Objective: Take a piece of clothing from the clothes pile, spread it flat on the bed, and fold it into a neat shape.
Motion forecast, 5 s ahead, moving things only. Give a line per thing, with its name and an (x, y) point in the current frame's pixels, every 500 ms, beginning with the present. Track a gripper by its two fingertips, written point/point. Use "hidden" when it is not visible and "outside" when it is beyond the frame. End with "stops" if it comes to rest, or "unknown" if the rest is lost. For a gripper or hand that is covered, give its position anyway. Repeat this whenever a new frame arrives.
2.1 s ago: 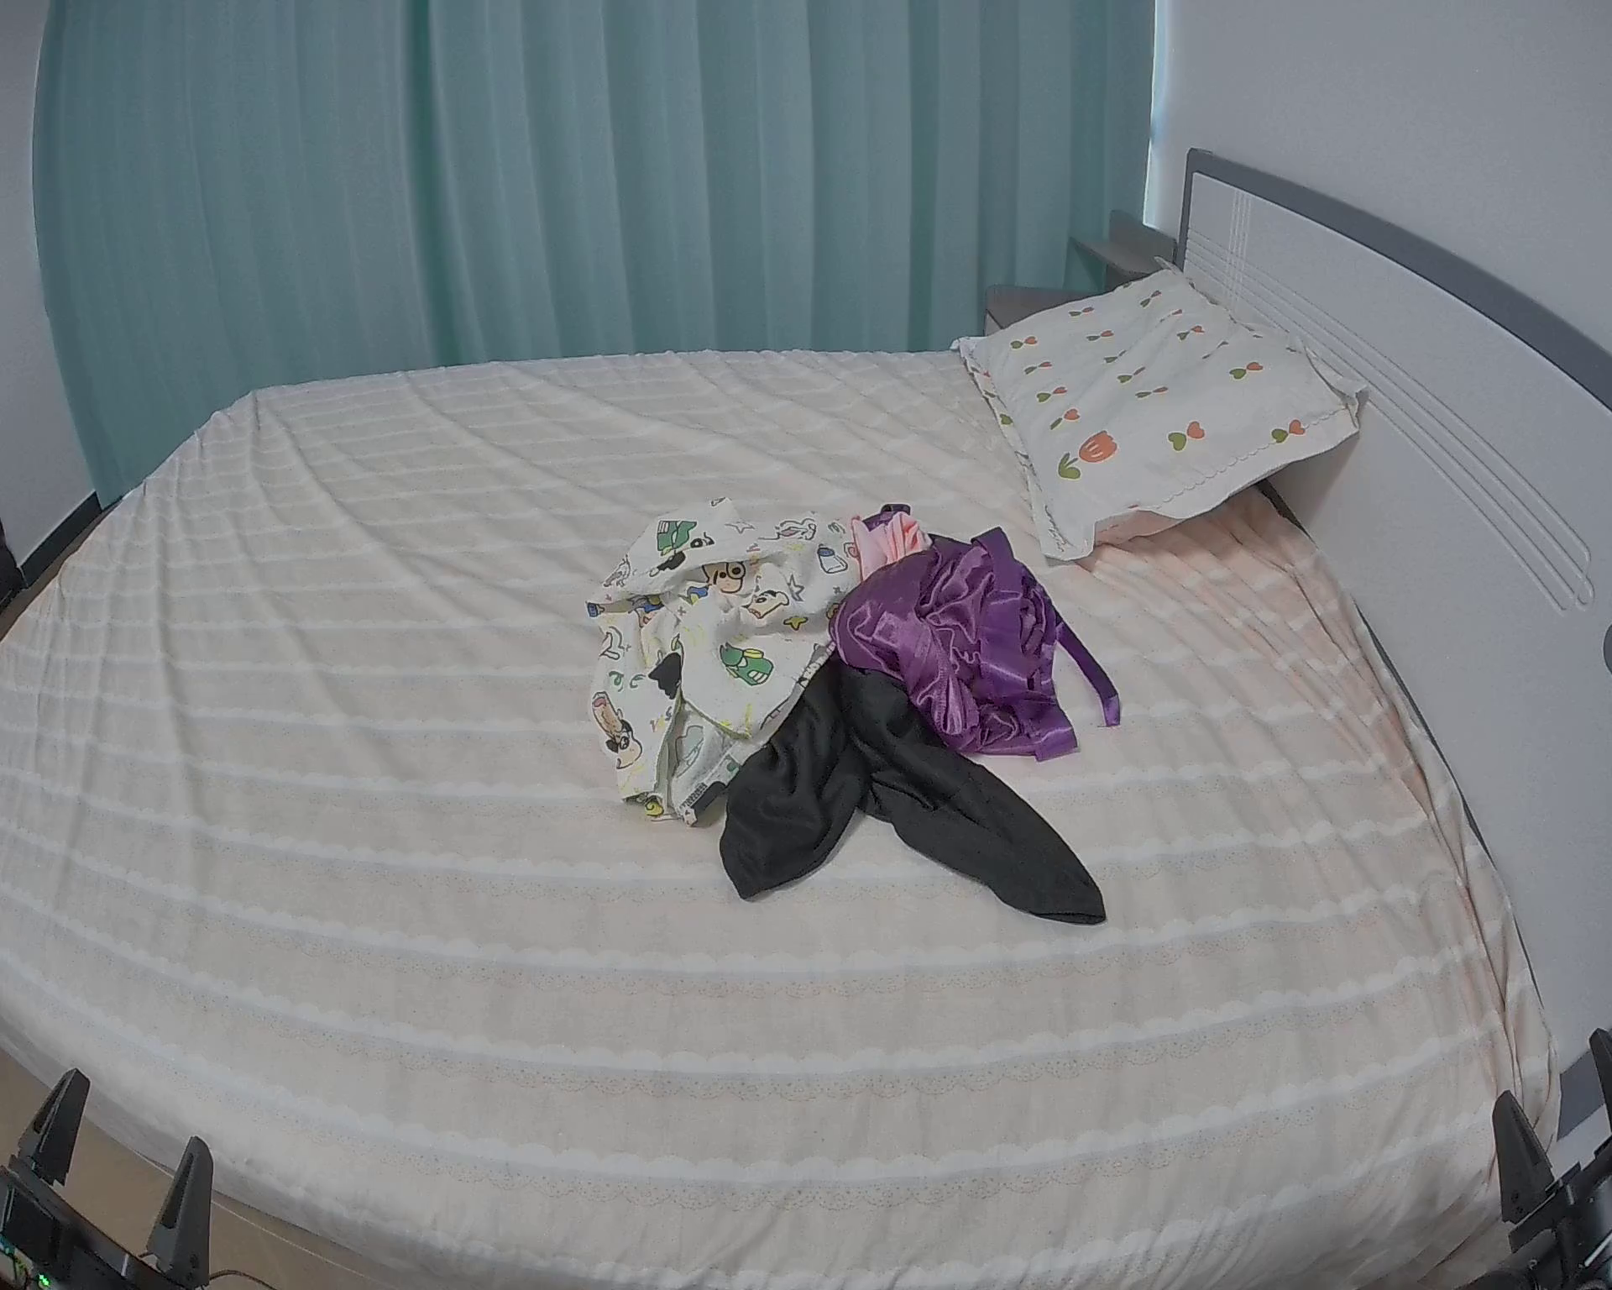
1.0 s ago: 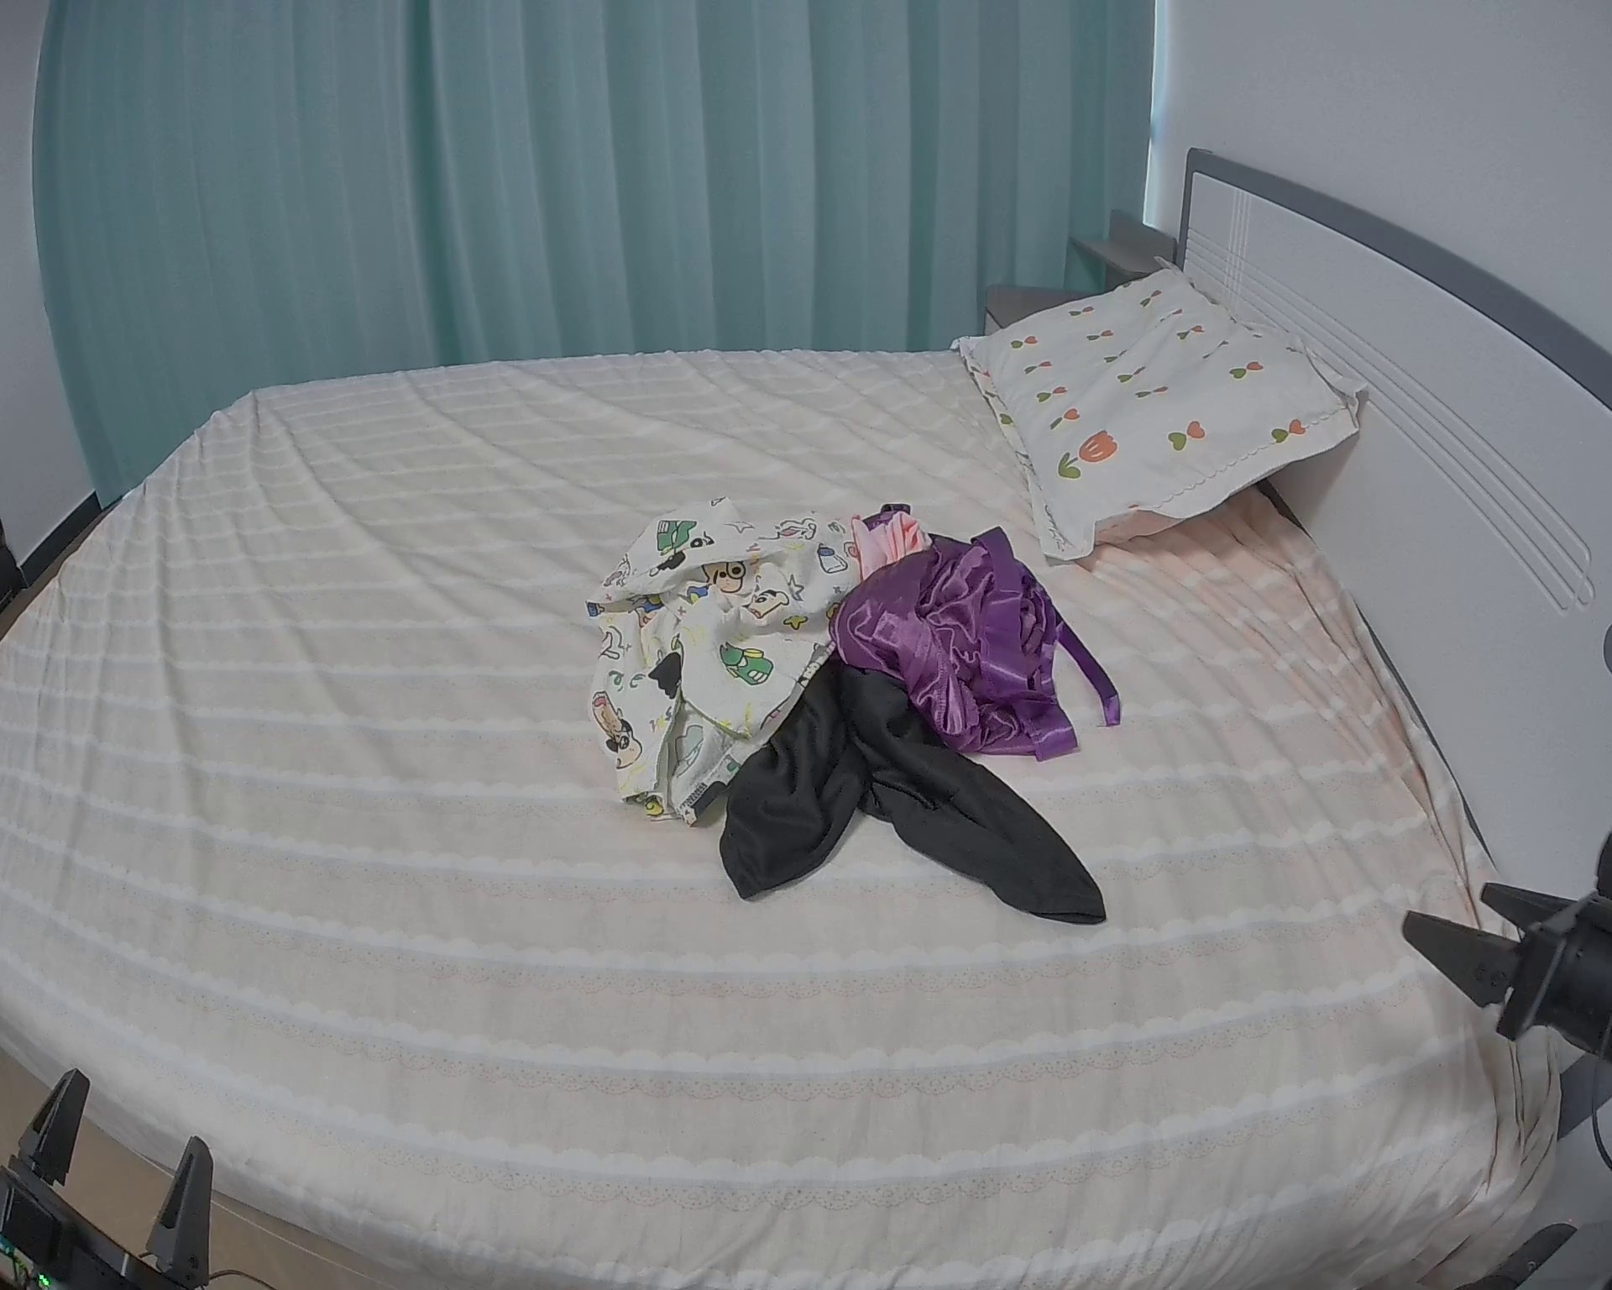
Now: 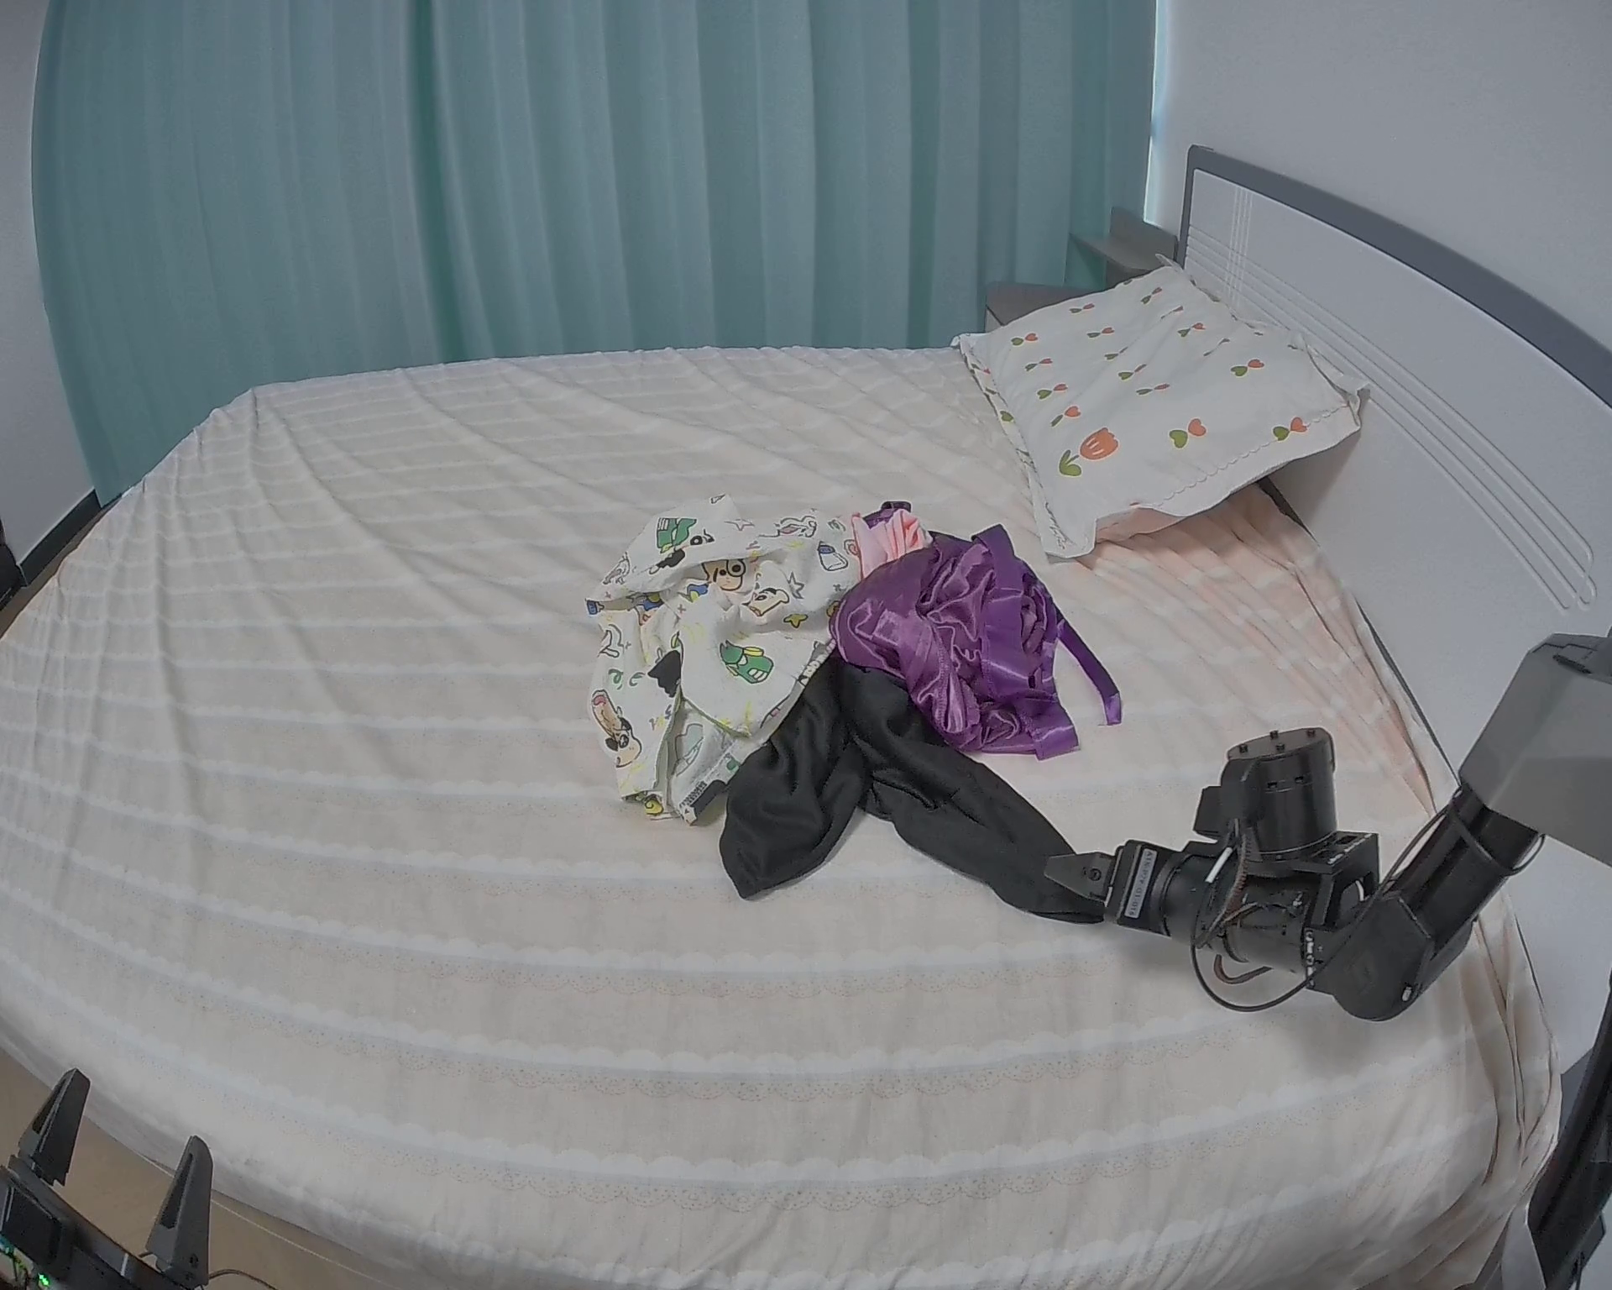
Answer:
black T-shirt: (882, 776) (882, 776) (883, 776) (889, 779) (901, 788) (908, 794) (910, 797) (912, 799) (911, 801) (906, 797) (892, 779)
robot's left gripper: (83, 1076)/(198, 1142) (83, 1076)/(198, 1142) (83, 1076)/(198, 1142) (80, 1073)/(197, 1140) (64, 971)/(167, 1058) (260, 923)/(372, 973) (497, 899)/(623, 900) (691, 837)/(811, 824) (718, 839)/(830, 817) (745, 838)/(753, 836) (691, 735)/(700, 732)
robot's right gripper: (1060, 855)/(1157, 882) (1012, 836)/(1109, 864) (1031, 854)/(1039, 856) (1070, 866)/(1077, 868) (1084, 866)/(1090, 870) (1092, 890)/(1098, 894) (1097, 897)/(1103, 901) (1096, 905)/(1101, 909) (1093, 912)/(1098, 916) (1092, 911)/(1098, 915) (1113, 790)/(1118, 795)

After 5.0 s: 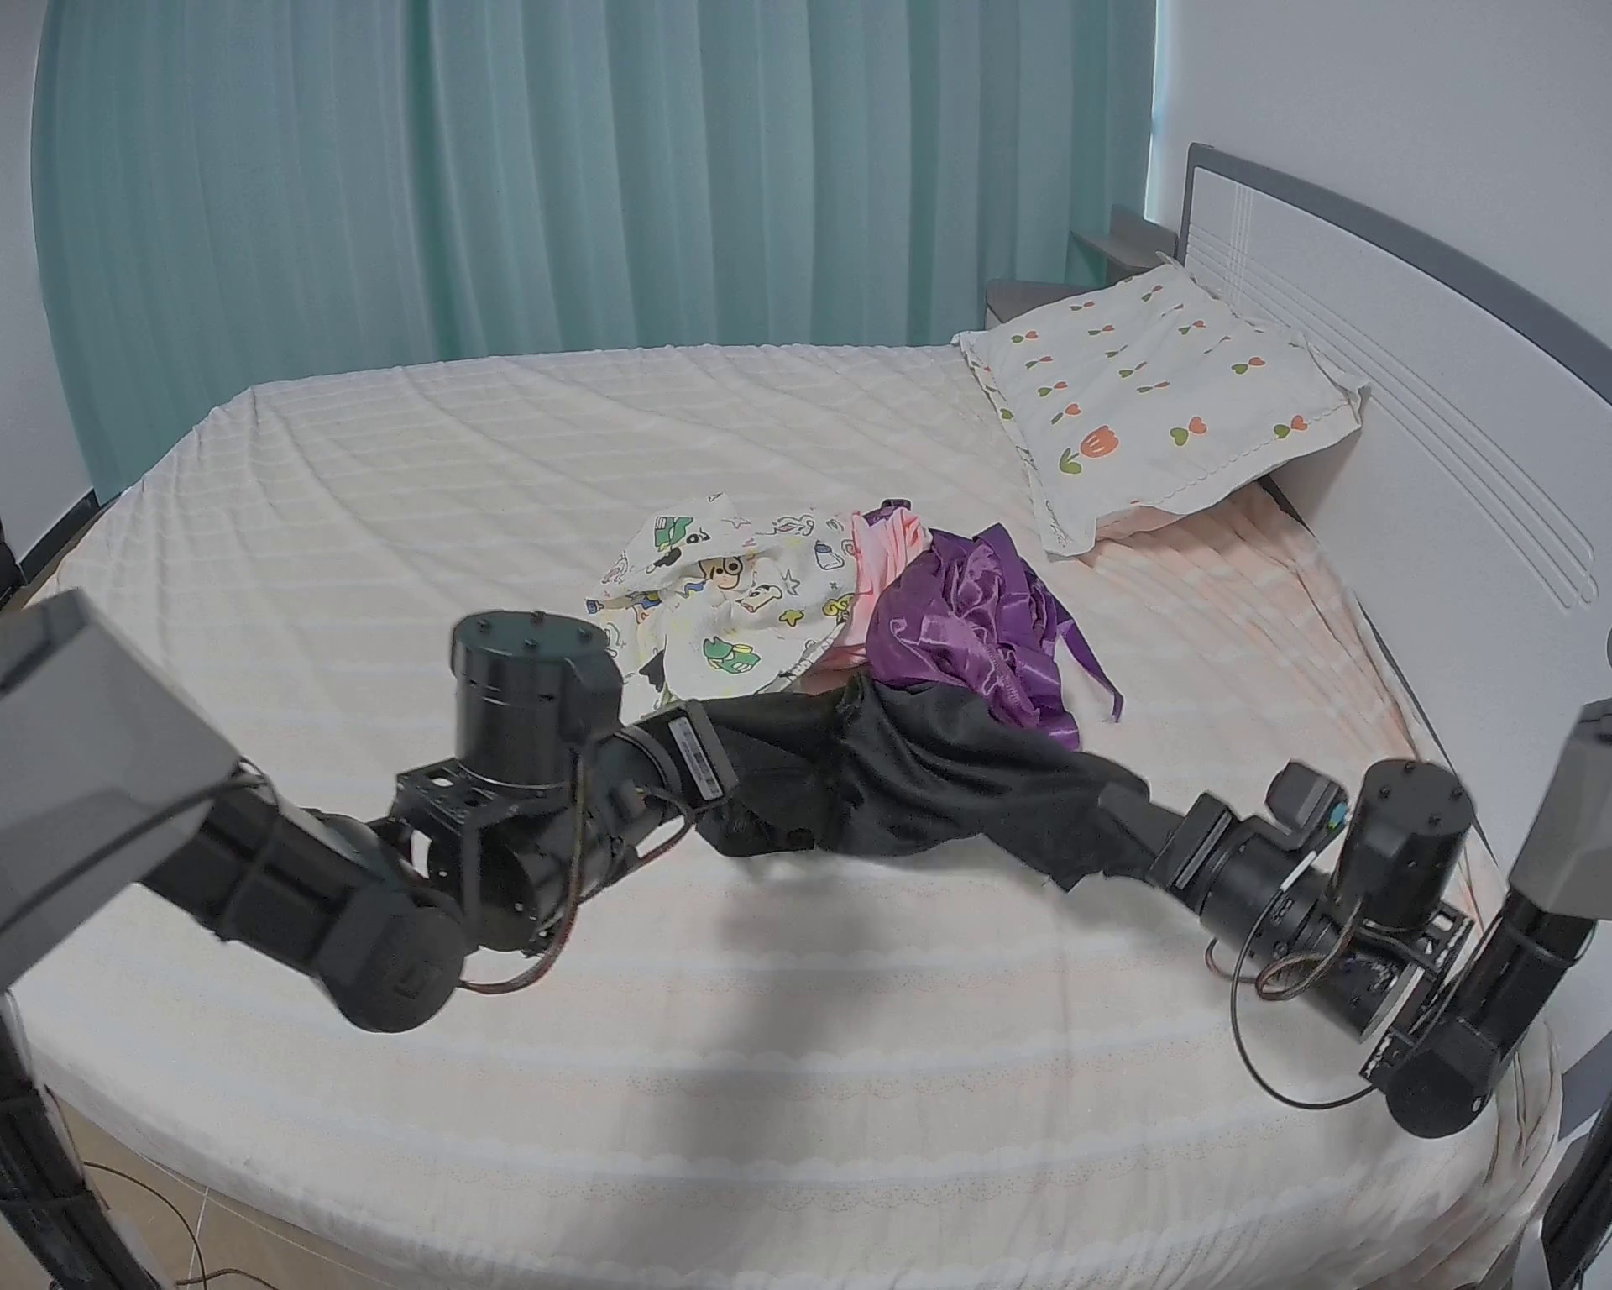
black T-shirt: (892, 779) (869, 802) (851, 884) (871, 889) (876, 857) (884, 846) (905, 850) (927, 854) (944, 872) (957, 882) (965, 892)
robot's left gripper: (691, 735)/(700, 732) (631, 559)/(641, 552) (668, 773)/(678, 768) (693, 881)/(703, 876) (685, 901)/(694, 897) (663, 880)/(672, 876) (657, 866)/(666, 862) stops
robot's right gripper: (1113, 790)/(1118, 795) (1220, 422)/(1222, 429) (1055, 733)/(1060, 737) (1054, 793)/(1059, 796) stops

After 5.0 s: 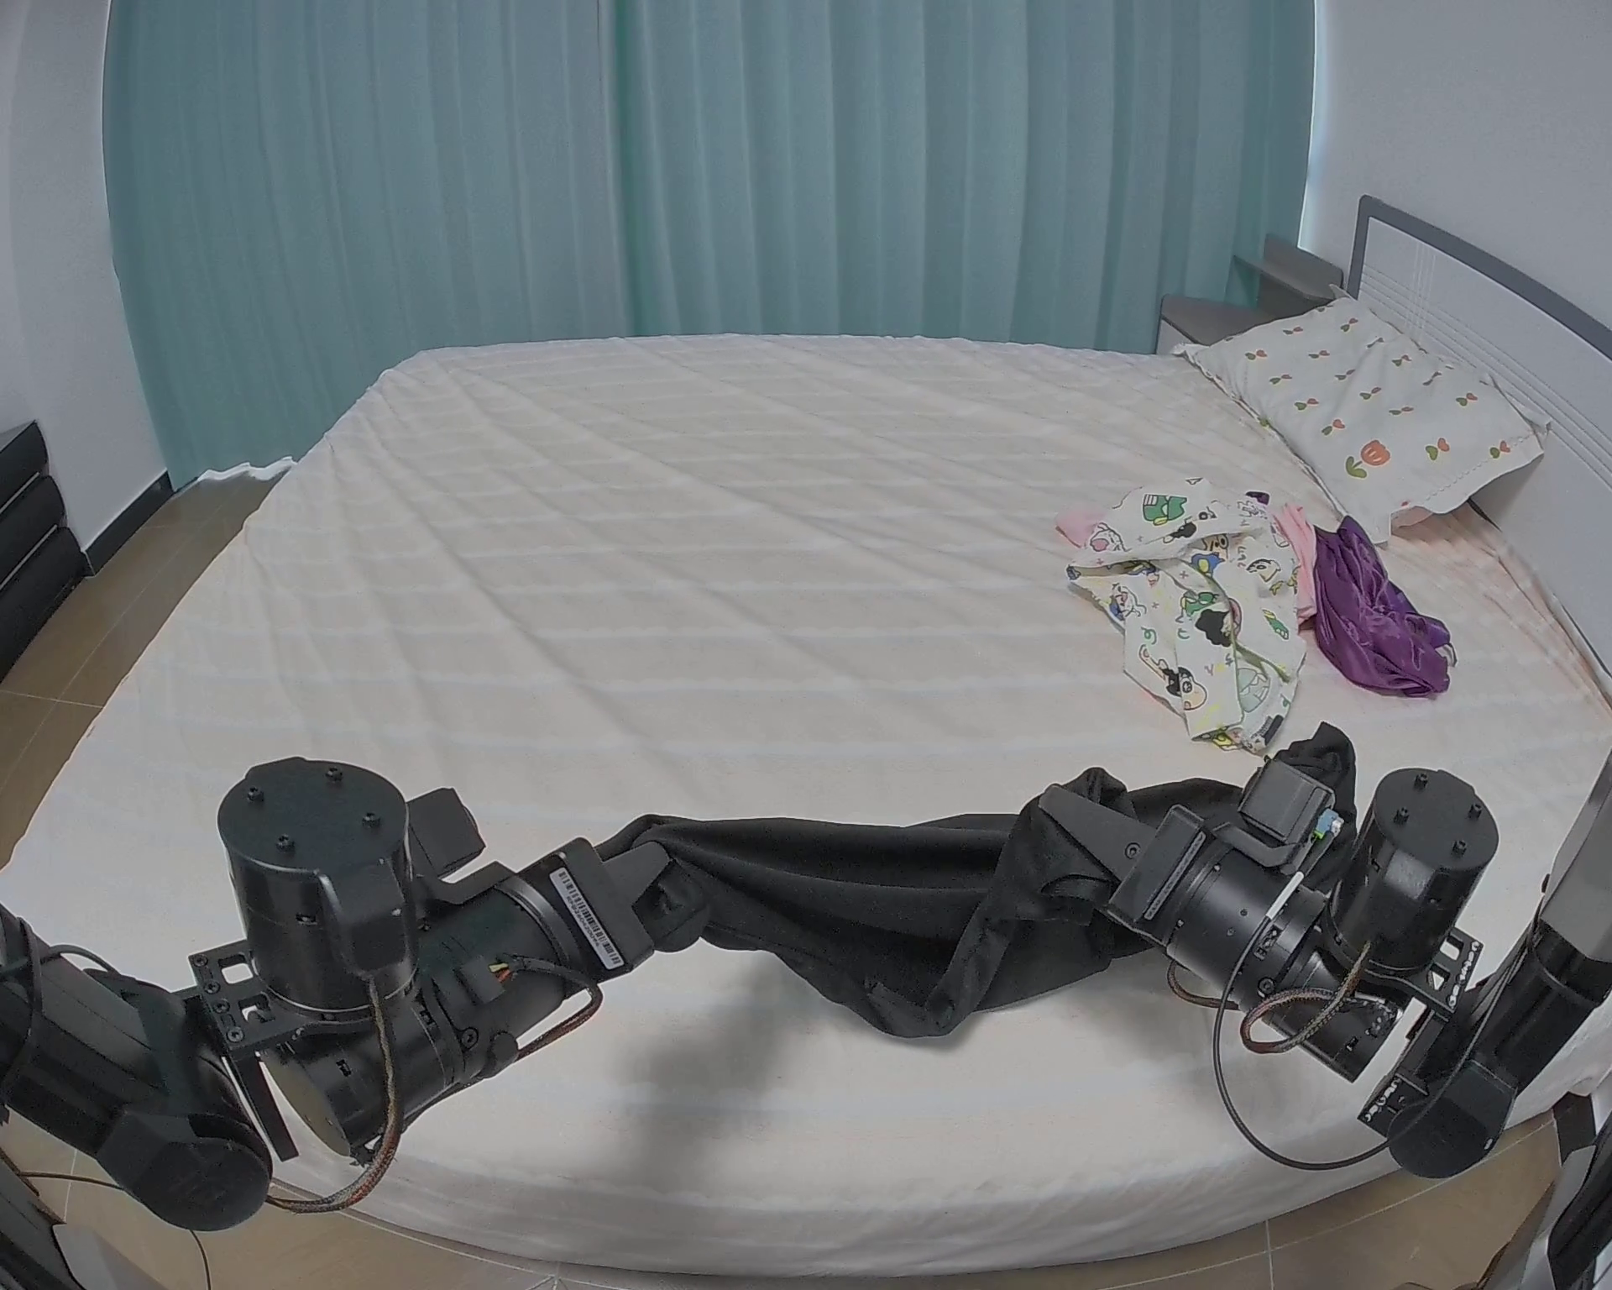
black T-shirt: (965, 892) (970, 902) (972, 887) (947, 857) (1020, 711) (950, 577) (902, 675) (899, 773) (897, 852) (895, 875) (892, 898)
robot's left gripper: (651, 858)/(660, 854) (653, 861)/(662, 857) (664, 869)/(673, 865) (657, 828)/(666, 823) (557, 578)/(566, 568) (495, 349)/(502, 336) (563, 456)/(570, 447) (587, 525)/(593, 517) (619, 604)/(627, 596) (548, 677)/(626, 594) (504, 684)/(579, 601)
robot's right gripper: (1057, 789)/(1062, 792) (1056, 790)/(1062, 793) (1054, 813)/(1059, 816) (1113, 759)/(1117, 760) (1365, 227)/(1364, 239) (1303, 26)/(1307, 36) (1197, 246)/(1201, 252) (1154, 355)/(1159, 361) (1128, 450)/(1135, 457) (1108, 532)/(1183, 589) (1149, 549)/(1216, 614)

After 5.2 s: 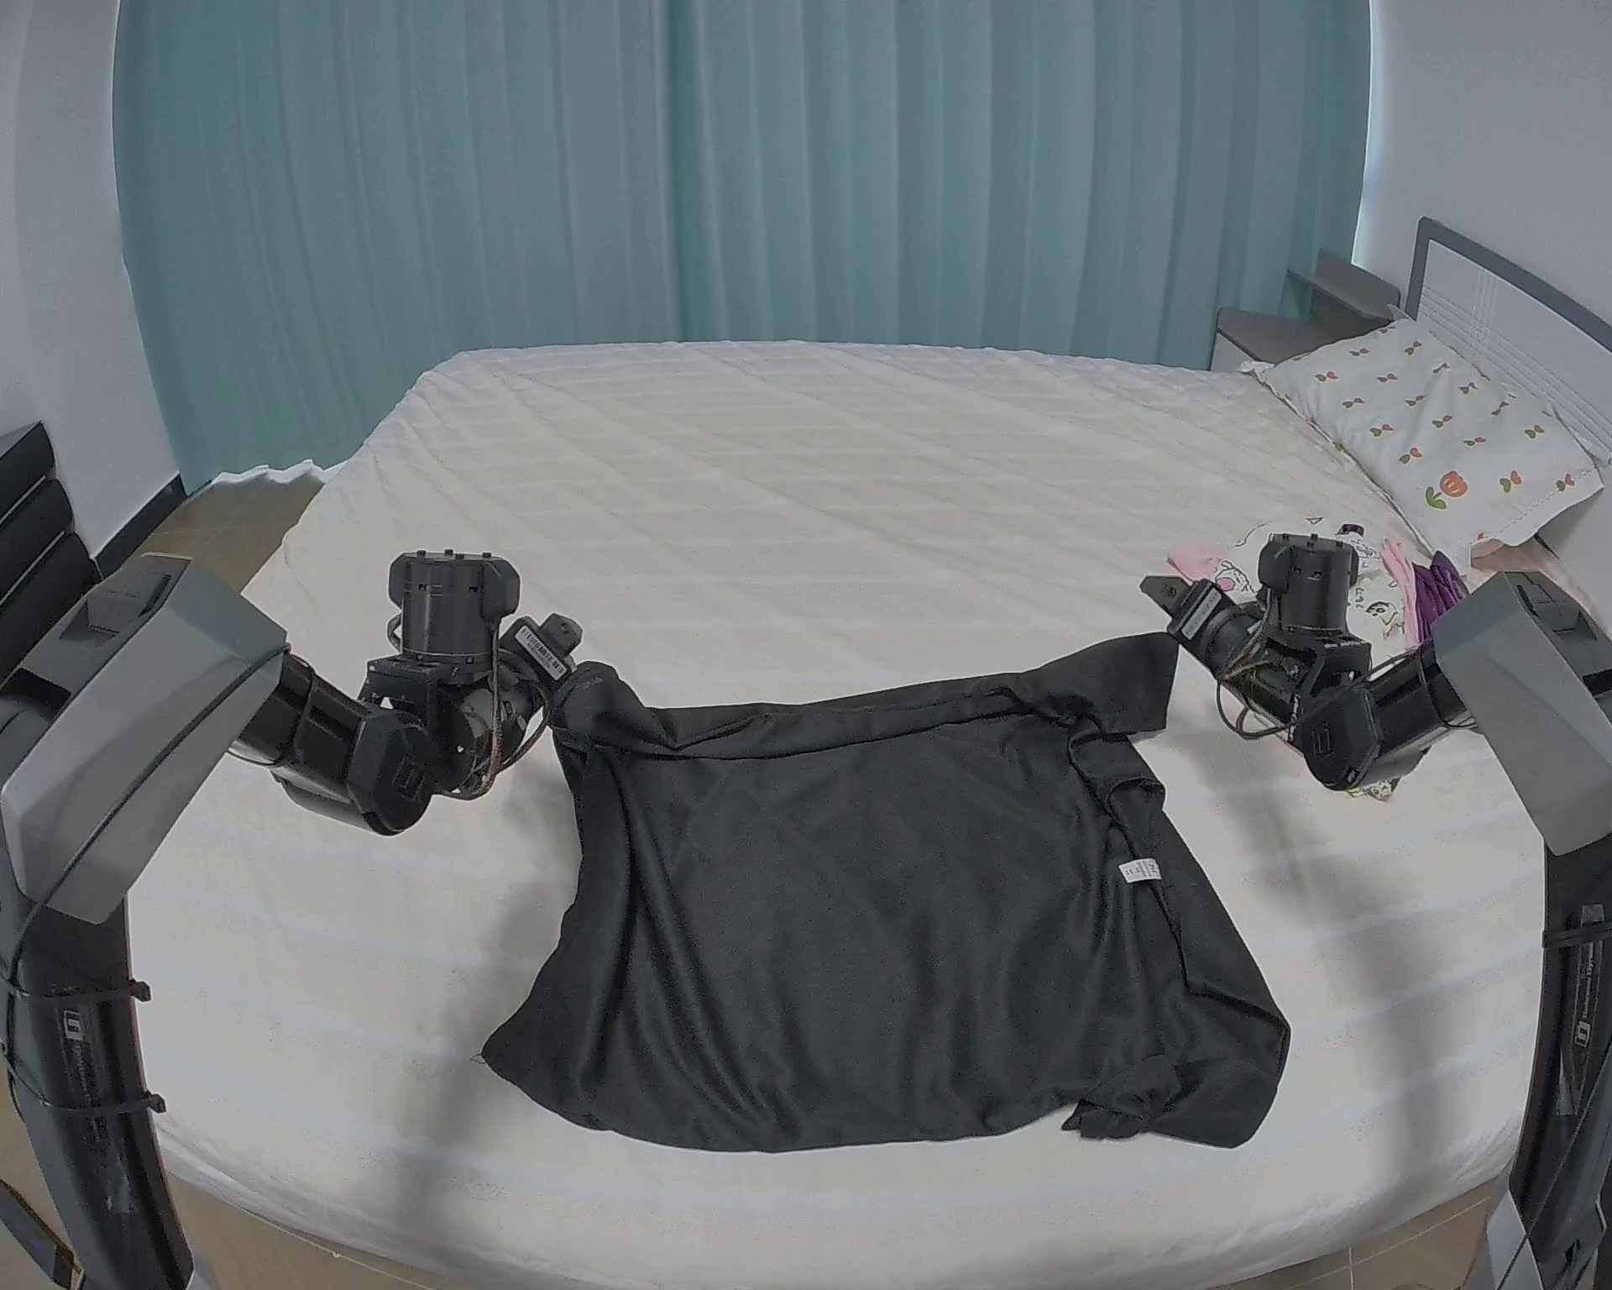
robot's left gripper: (496, 717)/(573, 633) (479, 852)/(561, 764) (498, 889)/(583, 800) stops
robot's right gripper: (1157, 577)/(1223, 642) (1172, 762)/(1245, 821) (1139, 828)/(1224, 868) (1139, 859)/(1230, 884) (1187, 876)/(1192, 877) (1239, 841)/(1243, 843) (1229, 804)/(1298, 847) (1165, 824)/(1249, 856) (1222, 799)/(1298, 838) (1268, 773)/(1334, 821) (1223, 752)/(1290, 803)

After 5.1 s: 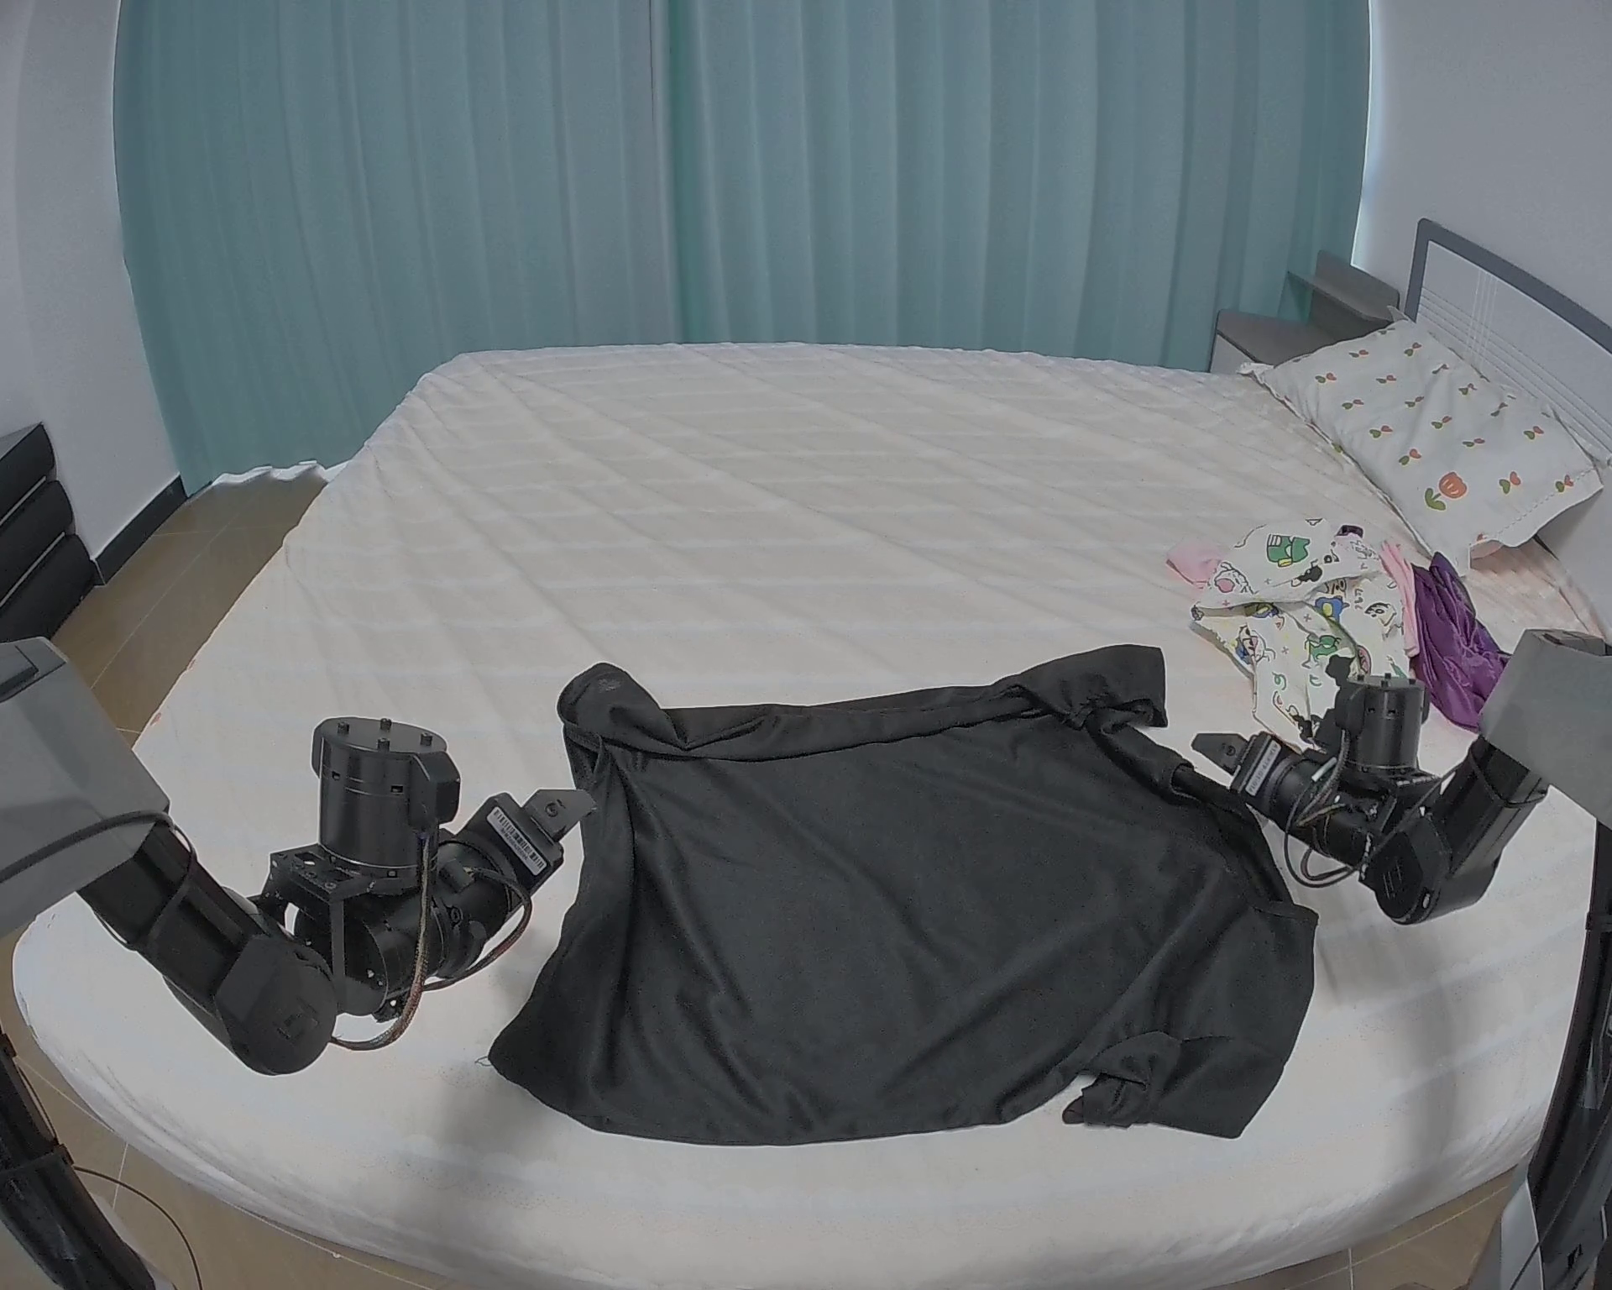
black T-shirt: (904, 902) (904, 902) (904, 864) (904, 841) (905, 826) (907, 819) (907, 802) (907, 785) (891, 773) stops
robot's left gripper: (503, 893)/(588, 805) (501, 895)/(585, 807) (494, 948)/(578, 860) (516, 1001)/(602, 917) (549, 973)/(580, 939) (524, 932)/(528, 926) (494, 907)/(498, 901) (475, 891)/(479, 885) (466, 876)/(469, 870) stops
robot's right gripper: (1207, 735)/(1276, 785) (1186, 705)/(1247, 770) (1252, 759)/(1311, 829) (1283, 823)/(1334, 901) (1253, 886)/(1311, 958) (1217, 926)/(1277, 993) (1236, 918)/(1243, 927) (1248, 794)/(1251, 800) (1196, 732)/(1199, 737) (1139, 712)/(1181, 777) (1179, 790)/(1223, 864)

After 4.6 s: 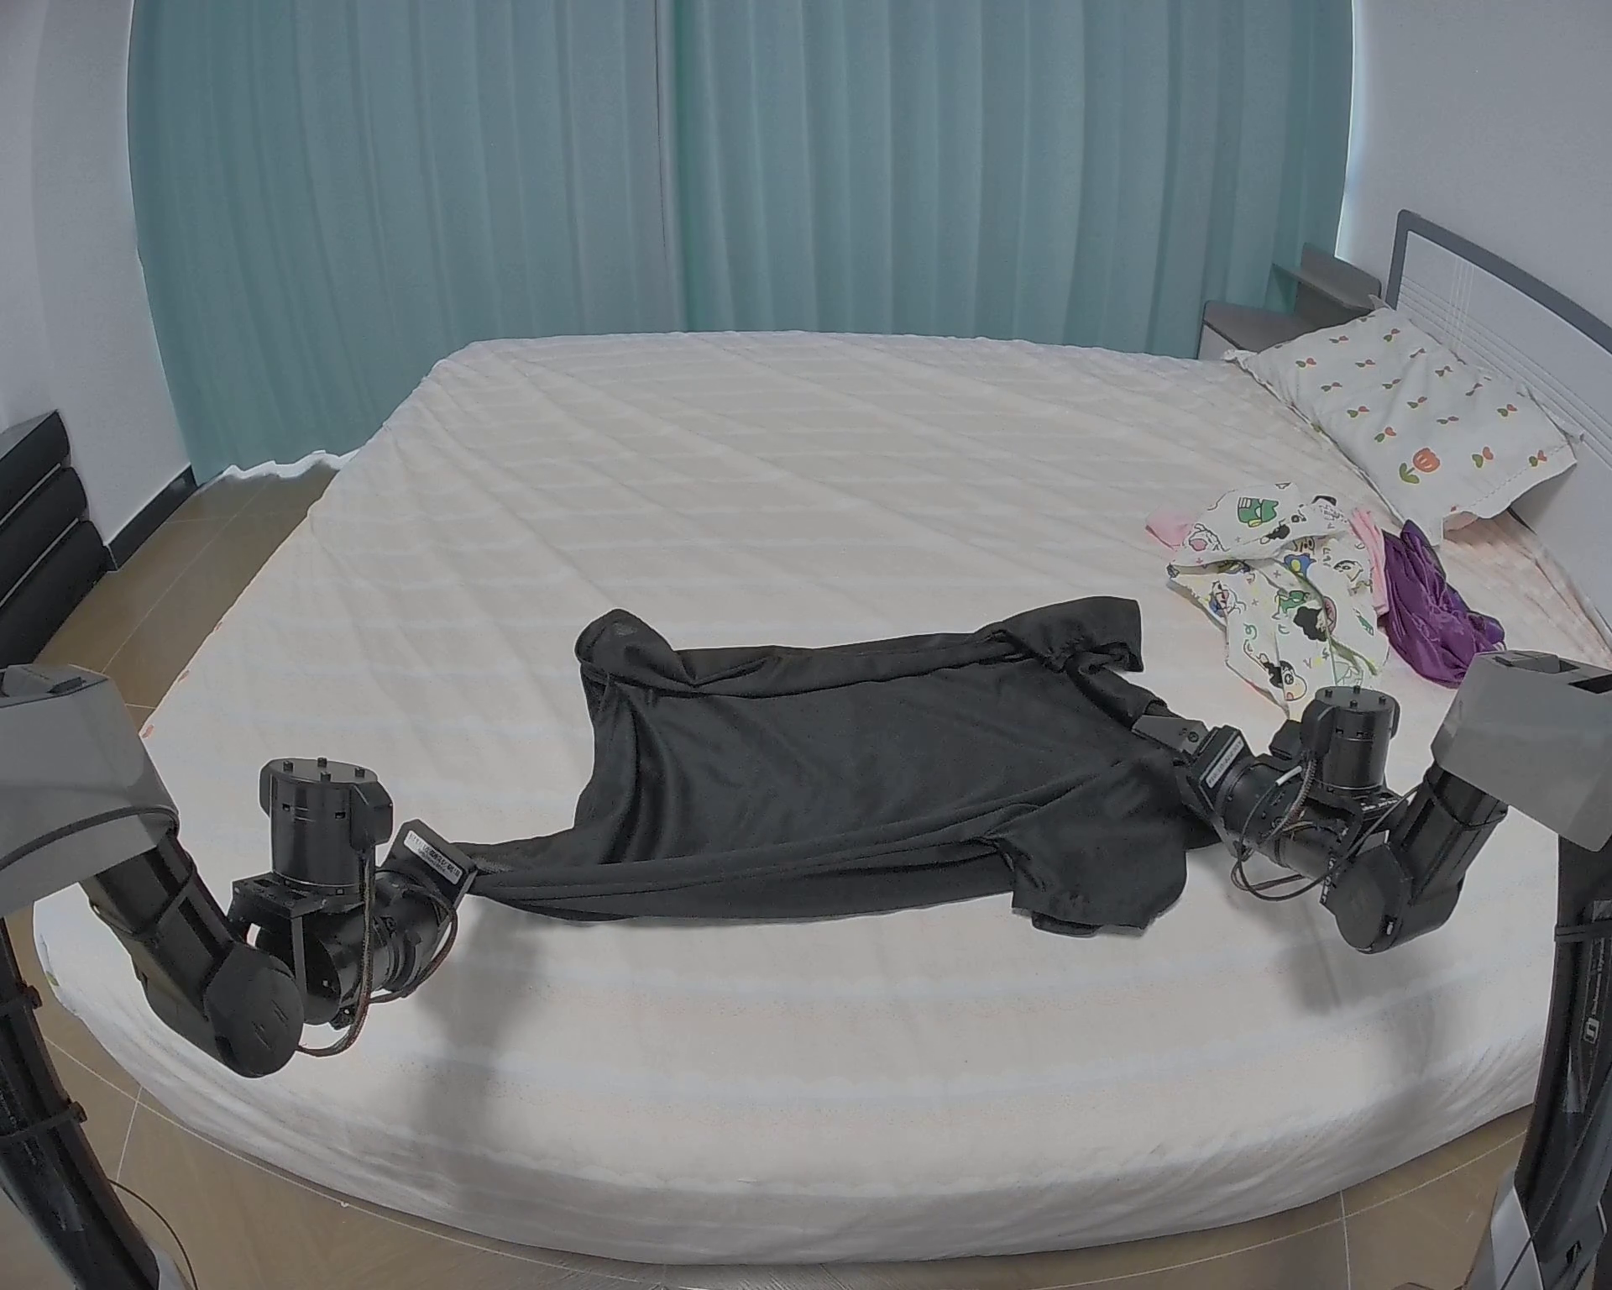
black T-shirt: (887, 773) (890, 773) (892, 782) (892, 795) (891, 815) (889, 856) (888, 891) (892, 900) (892, 907) (894, 946) (896, 988)
robot's left gripper: (461, 882)/(464, 876) (461, 883)/(465, 877) (462, 883)/(465, 877) (462, 886)/(465, 881) (446, 930)/(449, 925) (443, 1024)/(446, 1019) (449, 1097)/(453, 1092) (416, 1109)/(496, 1031) (432, 966)/(507, 876) (437, 994)/(513, 906) (439, 996)/(513, 906)
robot's right gripper: (1149, 717)/(1193, 788) (1168, 804)/(1214, 878) (1120, 844)/(1172, 913) (1146, 899)/(1150, 903) (1234, 975)/(1238, 980) (1281, 1043)/(1285, 1046) (1296, 1084)/(1300, 1086) (1276, 1015)/(1340, 1061) (1330, 828)/(1368, 917) (1315, 851)/(1354, 937) (1307, 867)/(1348, 950)

